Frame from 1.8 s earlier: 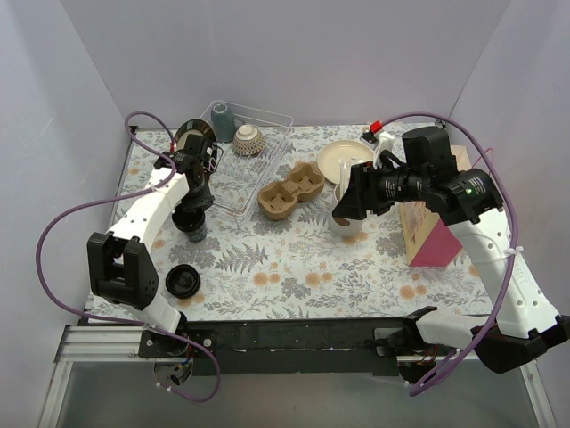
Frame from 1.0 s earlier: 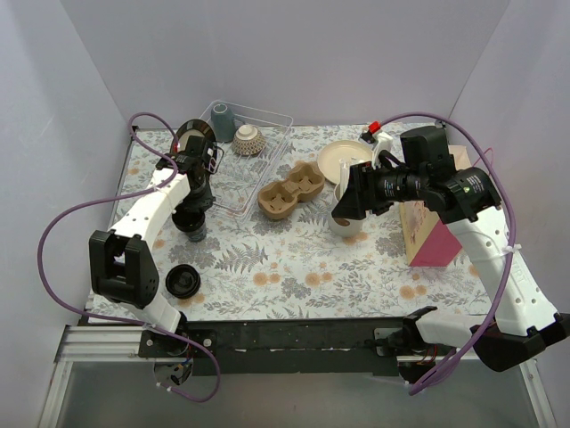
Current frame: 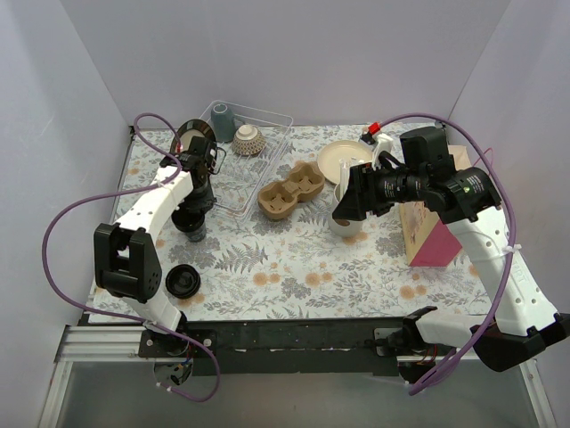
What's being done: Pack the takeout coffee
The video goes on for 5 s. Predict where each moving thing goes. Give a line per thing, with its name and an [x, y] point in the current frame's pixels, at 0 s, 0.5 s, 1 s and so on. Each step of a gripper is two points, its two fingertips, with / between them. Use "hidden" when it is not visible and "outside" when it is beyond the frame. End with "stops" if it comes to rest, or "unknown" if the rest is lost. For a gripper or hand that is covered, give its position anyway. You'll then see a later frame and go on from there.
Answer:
dark translucent coffee cup: [191, 222] [190, 222] [189, 221] [188, 218] [185, 213] [186, 200] [213, 199] [249, 204] [264, 235] [266, 250] [268, 253]
robot's left gripper: [198, 212]/[203, 211] [199, 212]/[202, 211] [199, 211]/[201, 211] [193, 203]/[195, 203] [189, 198]/[191, 198] [195, 189]/[197, 188] [193, 159]/[196, 159] [248, 179]/[251, 179] [275, 229]/[277, 230] [282, 248]/[284, 248] [284, 235]/[297, 237]
robot's right gripper: [333, 213]/[348, 208] [333, 213]/[348, 208] [333, 213]/[348, 208] [332, 214]/[347, 208] [332, 214]/[347, 208] [329, 209]/[344, 204] [326, 205]/[341, 202] [326, 197]/[343, 195] [338, 191]/[357, 189] [341, 193]/[360, 191] [342, 194]/[362, 192]

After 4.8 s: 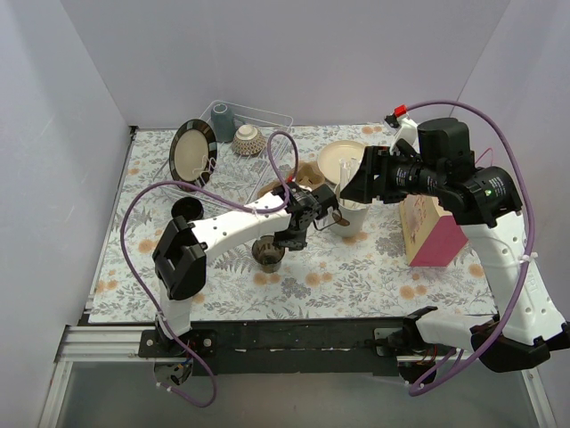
black cup lid: hidden hidden [183, 281] [183, 281] [183, 281] [180, 275] [178, 268] [212, 223] [257, 233] [282, 240] [285, 244]
robot's left gripper: [280, 247]/[288, 248] [268, 223]/[280, 220] [184, 246]/[192, 236] [187, 270]/[195, 260] [190, 273]/[198, 264] [190, 274]/[194, 270] [187, 260]/[190, 257] [224, 212]/[227, 209] [271, 214]/[272, 212] [287, 240]/[287, 238] [291, 238]/[292, 236]
robot's right gripper: [342, 192]/[362, 191] [342, 197]/[362, 195] [344, 200]/[364, 197] [345, 201]/[365, 198] [347, 201]/[368, 198] [347, 201]/[367, 198] [344, 202]/[365, 199] [329, 178]/[343, 167] [307, 202]/[310, 169] [297, 241]/[289, 208] [297, 251]/[289, 225]

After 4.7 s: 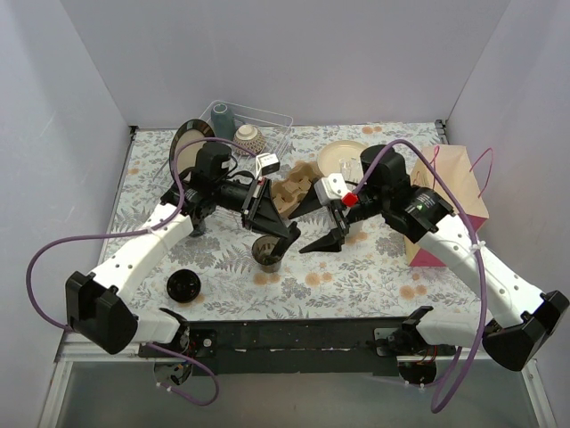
black cup lid: [285, 242] [285, 245] [284, 248] [279, 245] [275, 241] [271, 238] [267, 239] [266, 243] [266, 247] stops
robot's left gripper: [289, 236]/[289, 234] [291, 239]/[292, 238] [290, 242]/[291, 240] [284, 185]/[291, 176] [223, 190]/[247, 183] [233, 225]/[252, 222] [235, 246]/[251, 240] [238, 246]/[253, 240] [241, 250]/[254, 244] stops
robot's right gripper: [298, 249]/[288, 218] [296, 251]/[288, 227] [289, 247]/[287, 238] [289, 247]/[288, 241] [277, 234]/[279, 231] [273, 232]/[276, 231] [268, 235]/[271, 236] [268, 239]/[270, 240] stops

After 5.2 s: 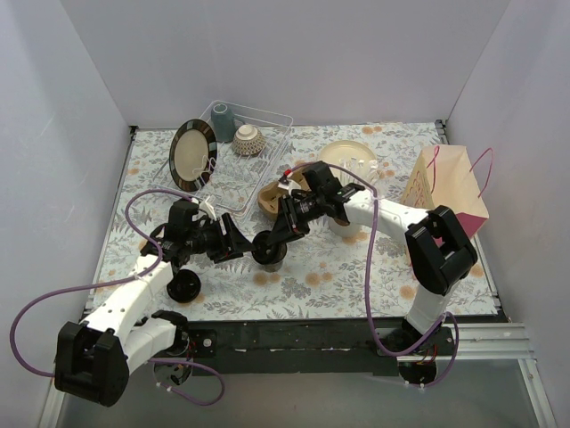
robot's left gripper: [243, 253]/[254, 247] [244, 253]/[255, 246] [245, 253]/[255, 246] [245, 253]/[256, 246] [245, 253]/[256, 247] [246, 253]/[256, 246] [247, 254]/[257, 246] [247, 252]/[258, 244] [243, 239]/[257, 233] [252, 250]/[268, 245] [255, 250]/[269, 246]
robot's right gripper: [268, 242]/[271, 243] [271, 239]/[274, 240] [271, 240]/[273, 242] [271, 241]/[273, 242] [270, 241]/[274, 243] [272, 238]/[276, 241] [278, 236]/[282, 238] [283, 234]/[288, 236] [285, 224]/[293, 225] [283, 228]/[294, 227] [279, 233]/[290, 232]

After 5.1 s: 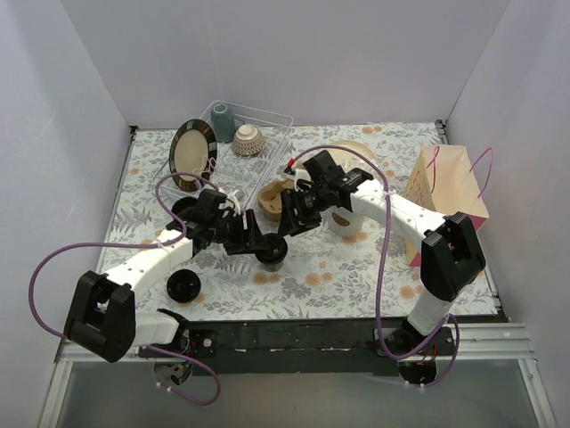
robot's right gripper: [278, 234]/[290, 233] [277, 242]/[289, 242] [278, 243]/[287, 243] [279, 244]/[285, 244] [278, 244]/[284, 244] [278, 245]/[284, 244] [277, 246]/[282, 245] [276, 245]/[283, 244] [277, 241]/[287, 240] [270, 238]/[278, 236] [274, 240]/[278, 239]

